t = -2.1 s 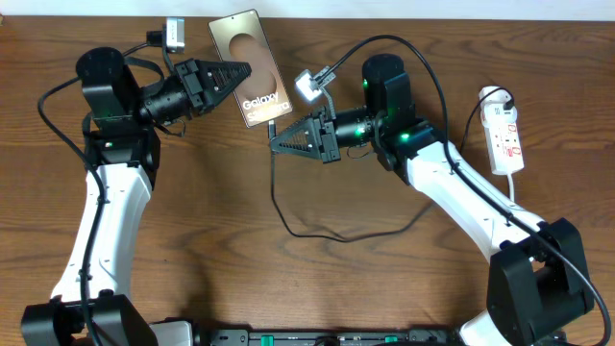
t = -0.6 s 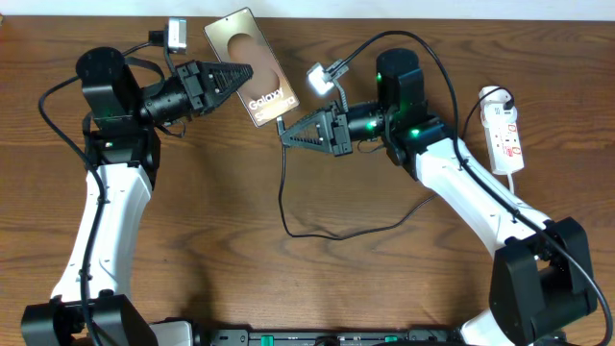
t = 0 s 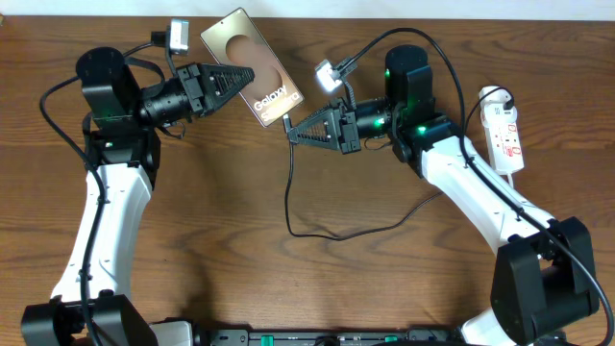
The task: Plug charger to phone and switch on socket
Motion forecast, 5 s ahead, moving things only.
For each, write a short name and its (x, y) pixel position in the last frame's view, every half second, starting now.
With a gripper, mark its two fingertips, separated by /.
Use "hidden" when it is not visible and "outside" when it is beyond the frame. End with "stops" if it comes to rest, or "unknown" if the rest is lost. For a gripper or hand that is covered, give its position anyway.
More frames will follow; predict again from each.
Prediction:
Galaxy smartphone: (252, 67) (252, 68) (253, 68) (250, 72) (249, 81) (254, 106) (259, 139) (257, 166) (248, 178) (254, 188) (255, 189)
black charger cable: (379, 230) (380, 230) (382, 230) (384, 231) (397, 245) (438, 286) (452, 300) stops
robot's left gripper: (252, 75)/(252, 75) (253, 76)/(253, 76) (253, 77)/(254, 77) (255, 82)/(255, 82) (248, 87)/(248, 87) (252, 112)/(252, 111) (259, 145)/(260, 144) (260, 164)/(261, 163) (247, 184)/(249, 183) (252, 188)/(254, 187) (251, 188)/(254, 187)
robot's right gripper: (291, 136)/(291, 136) (297, 134)/(297, 134) (303, 130)/(303, 130) (302, 141)/(302, 141) (311, 161)/(311, 161) (375, 182)/(375, 182) (382, 193)/(386, 192) (377, 195)/(389, 194) (367, 196)/(380, 196) (367, 194)/(380, 194) (368, 200)/(381, 201)

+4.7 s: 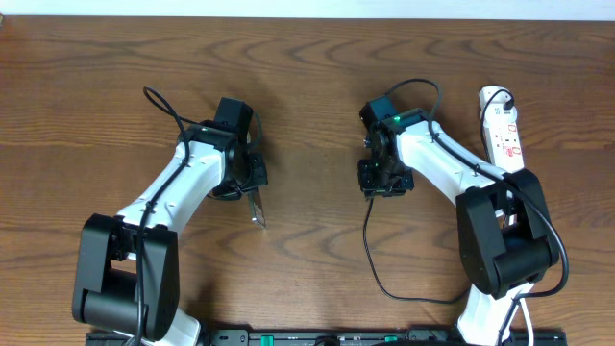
Galaxy smartphone: (255, 189) (255, 189) (257, 185) (264, 135) (270, 91) (272, 78) (281, 77) stops
black charger cable: (452, 300) (452, 300) (452, 300) (428, 276) (407, 256) (401, 253) (398, 249) (397, 248) stops
robot's left gripper: (252, 187)/(254, 187) (251, 188)/(254, 187) (254, 184)/(256, 184) (257, 100)/(257, 100) (268, 94)/(269, 94) (273, 80)/(273, 80) (279, 78)/(280, 77) stops
robot's right gripper: (367, 195)/(381, 195) (367, 201)/(376, 201) (364, 196)/(364, 196) (322, 184)/(322, 184) (308, 178)/(308, 178) (305, 166)/(305, 166) (304, 162)/(304, 162) (304, 159)/(304, 159) stops

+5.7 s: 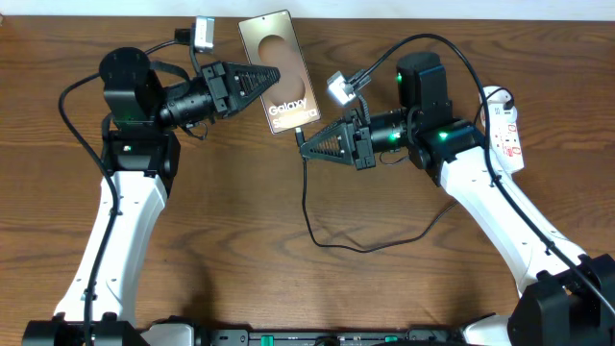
Galaxy smartphone: (280, 72) (279, 70) (277, 68) (275, 66) (277, 72) (283, 82) (287, 87) (289, 88) (289, 87) (299, 95) (330, 132)
black charger cable: (393, 244) (393, 244) (393, 243) (392, 242) (393, 242) (394, 242) (394, 242) (394, 242) (392, 242) (399, 252) (430, 293)
robot's left gripper: (278, 74)/(278, 74) (278, 73)/(278, 73) (277, 72)/(277, 72) (275, 71)/(275, 71) (276, 75)/(277, 75) (285, 89)/(285, 89) (286, 90)/(287, 90) (287, 91)/(287, 91) (287, 91)/(288, 92) (276, 86)/(281, 89) (227, 96)/(235, 82)
robot's right gripper: (303, 150)/(303, 150) (303, 149)/(303, 149) (302, 145)/(302, 145) (300, 139)/(300, 139) (300, 135)/(300, 132) (318, 127)/(317, 118) (301, 135)/(300, 129) (300, 126)/(300, 119) (299, 122)/(299, 122) (306, 126)/(306, 126) (341, 155)/(341, 155)

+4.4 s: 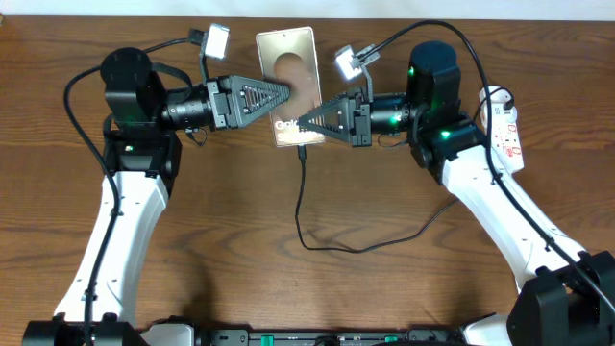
Galaxy smartphone: (291, 86) (330, 128) (333, 151) (322, 162) stops
black charger cable: (392, 242) (428, 290) (438, 303) stops
robot's left gripper: (283, 89)/(287, 92) (232, 83)/(237, 77) (197, 145)/(220, 122) (185, 149)/(216, 121) stops
robot's right gripper: (302, 122)/(302, 122) (336, 154)/(336, 154) (338, 172)/(338, 172) (329, 180)/(329, 180) (331, 180)/(339, 180) (332, 174)/(344, 174) (345, 172)/(358, 172) (450, 100)/(450, 100) (538, 125)/(579, 142) (536, 150)/(578, 172) (527, 131)/(564, 156)

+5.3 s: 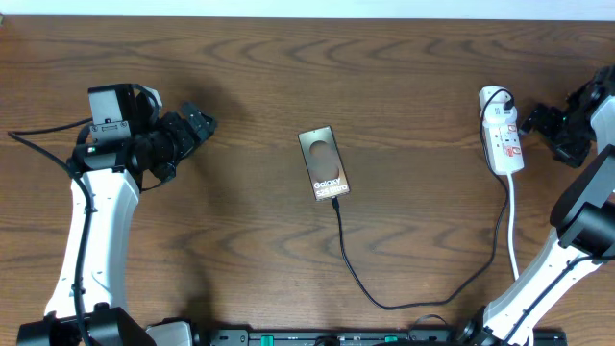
robot's left gripper: (184, 149)/(215, 121) (184, 150)/(215, 121) (184, 149)/(215, 121) (184, 149)/(215, 121) (184, 149)/(215, 121) (184, 149)/(215, 121) (184, 149)/(215, 121) (184, 149)/(215, 121) (184, 149)/(215, 121) (169, 145)/(203, 118) (129, 204)/(174, 173)
robot's right gripper: (520, 130)/(555, 156) (516, 125)/(547, 150) (514, 126)/(544, 152) (512, 128)/(543, 154) (512, 130)/(546, 156) (513, 145)/(553, 164) (507, 145)/(548, 159) stops

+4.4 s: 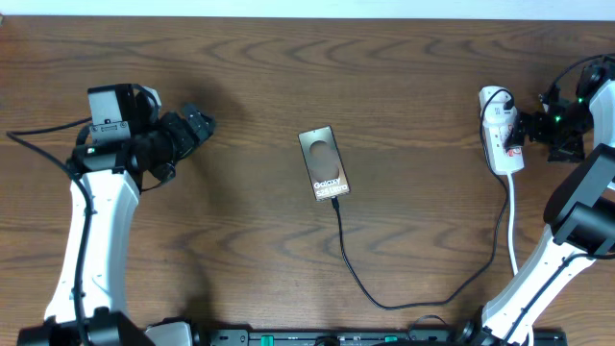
robot's left gripper: (181, 149)/(212, 121) (132, 188)/(176, 158) (138, 236)/(181, 210) (142, 209)/(185, 195) (122, 185)/(170, 179) (139, 191)/(183, 182) (150, 204)/(194, 192) stops
robot's right gripper: (507, 145)/(548, 158) (507, 145)/(548, 158) (507, 145)/(548, 158) (507, 145)/(548, 158) (507, 145)/(548, 158) (507, 145)/(548, 158) (507, 145)/(548, 158) (507, 145)/(548, 158) (507, 145)/(548, 158) (507, 145)/(548, 158) (532, 116)/(581, 127)

